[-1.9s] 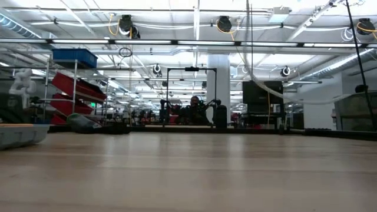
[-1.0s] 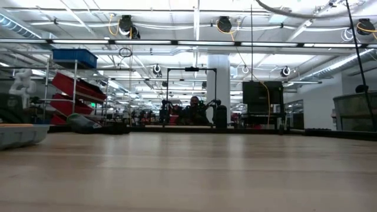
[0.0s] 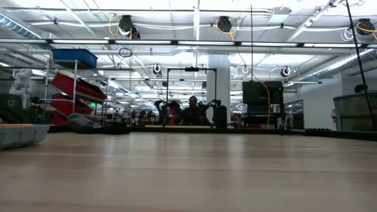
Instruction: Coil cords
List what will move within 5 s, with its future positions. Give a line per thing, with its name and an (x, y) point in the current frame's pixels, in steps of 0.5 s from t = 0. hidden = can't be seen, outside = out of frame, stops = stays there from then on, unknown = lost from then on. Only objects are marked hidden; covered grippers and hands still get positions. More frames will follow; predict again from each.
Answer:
white cord: hidden hidden hidden hidden (133, 153) (107, 160) (109, 161) (98, 161) (138, 138) (246, 112) (243, 94)

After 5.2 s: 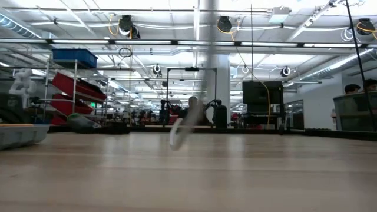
white cord: (203, 88) (305, 131) (236, 115) (206, 135) (221, 106) (236, 77) (223, 52) (191, 44) (194, 50) (204, 32) (186, 60)

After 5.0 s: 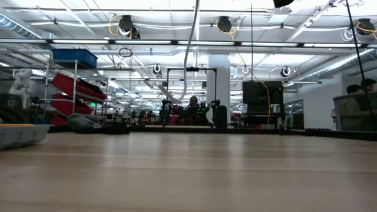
white cord: (186, 60) (254, 92) hidden hidden (289, 54) (333, 15) hidden hidden hidden hidden (345, 118)

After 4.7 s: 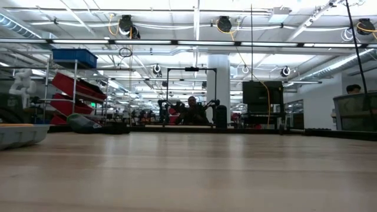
white cord: hidden (345, 118) (267, 114) (185, 109) (122, 106) (108, 106) (110, 105) (104, 106) (103, 106) (90, 106) (125, 101)

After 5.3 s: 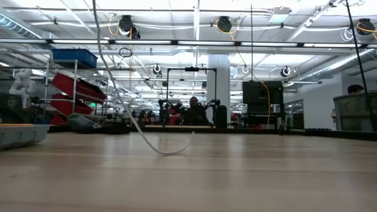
white cord: (120, 97) (148, 93) (196, 77) (205, 76) (218, 74) (221, 75) (226, 67) (254, 64) (282, 61) (311, 49) (331, 36)

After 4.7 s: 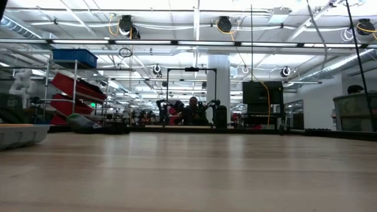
white cord: (323, 41) (336, 32) hidden (227, 25) (216, 24) (211, 12) hidden hidden hidden hidden hidden

